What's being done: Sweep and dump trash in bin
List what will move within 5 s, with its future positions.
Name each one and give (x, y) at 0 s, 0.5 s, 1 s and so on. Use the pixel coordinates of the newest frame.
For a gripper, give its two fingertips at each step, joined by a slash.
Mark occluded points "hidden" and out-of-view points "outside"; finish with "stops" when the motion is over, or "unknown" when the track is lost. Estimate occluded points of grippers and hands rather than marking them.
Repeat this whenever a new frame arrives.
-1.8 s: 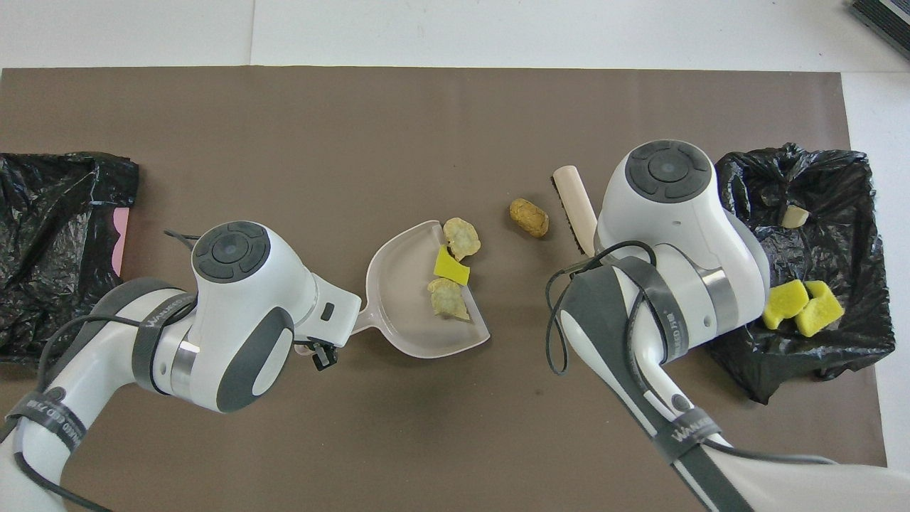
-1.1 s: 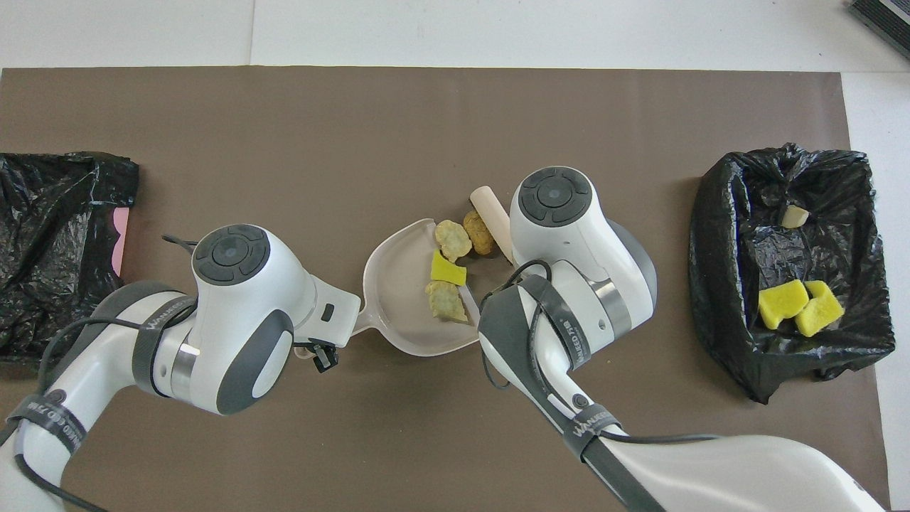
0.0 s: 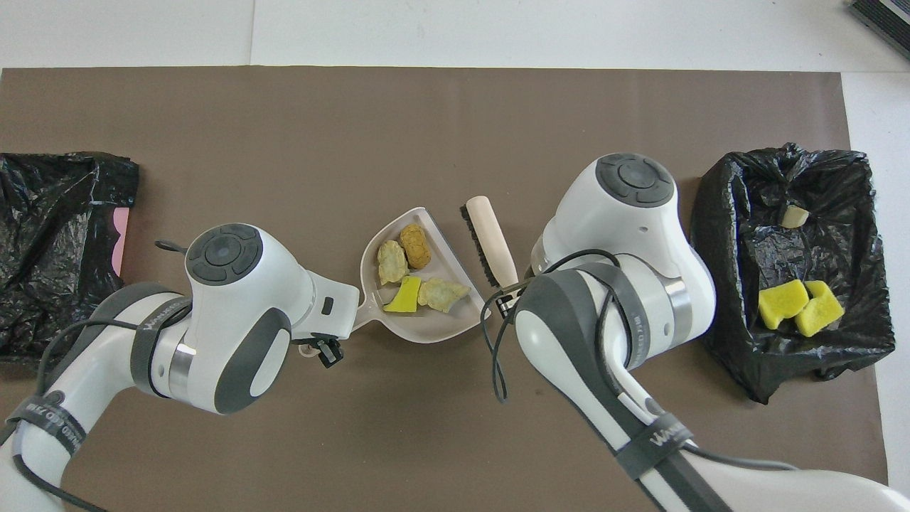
beige dustpan: (402, 284) (367, 241) (221, 205) (76, 200) (15, 230) (3, 272) hidden hidden (4, 263) (58, 171) (194, 137)
beige hand brush: (509, 282) (529, 292) (468, 347) (433, 406) (424, 417) stops
brown nugget: (415, 245) (364, 198) (206, 158) (47, 154) hidden (33, 236) (54, 236) (70, 236) stops
pale rounded food scrap: (391, 262) (342, 220) (188, 188) (31, 188) hidden (0, 250) (12, 242) (19, 234) stops
pale oblong food scrap: (441, 294) (402, 244) (261, 194) (110, 185) (22, 223) (8, 270) (17, 292) (48, 280) stops
yellow sponge piece: (404, 296) (362, 254) (221, 216) (74, 213) hidden hidden hidden (18, 303) (9, 305) stops
robot's left gripper: (333, 345)/(324, 330) (301, 315)/(288, 302) (171, 301)/(153, 291) (3, 310)/outside outside outside outside outside outside outside (137, 237)/(112, 229)
robot's right gripper: (532, 314)/(518, 319) (547, 329)/(532, 332) (486, 379)/(470, 380) (443, 443)/(428, 444) (429, 456)/(414, 456) (445, 440)/(391, 440) (516, 359)/(455, 363) (590, 307)/(525, 316) (680, 257)/(614, 267) (782, 241)/(712, 242) (847, 233)/(774, 229)

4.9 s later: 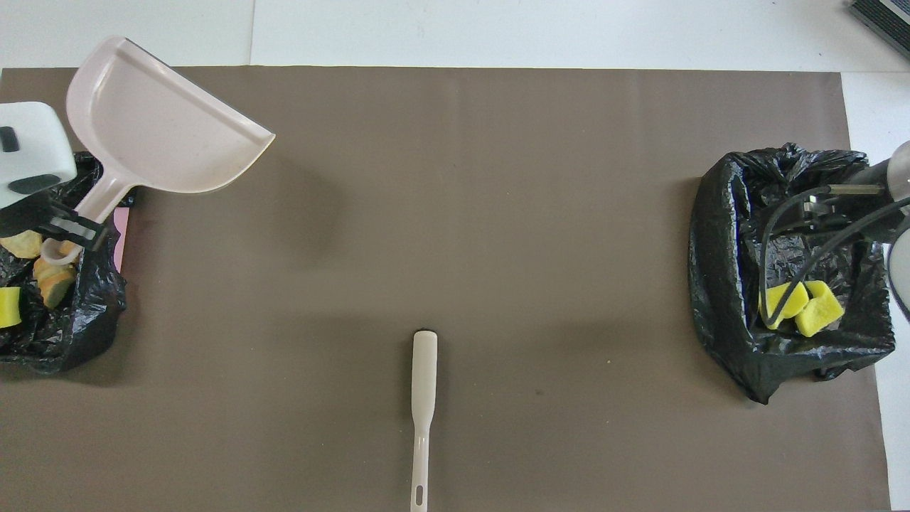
beige dustpan: (161, 134) (332, 152) (425, 175) (453, 196) (456, 206) stops
robot's left gripper: (97, 238)/(71, 227) (331, 240)/(309, 238) (441, 256)/(422, 256) (453, 270)/(435, 269) (466, 275)/(431, 275) (399, 243)/(346, 250) (286, 238)/(230, 243) (157, 244)/(95, 238) (90, 250)/(13, 240) (79, 271)/outside (66, 289)/outside
robot's right gripper: (834, 236)/(762, 233) (860, 230)/(785, 225) (868, 230)/(793, 224) (868, 235)/(792, 229) stops

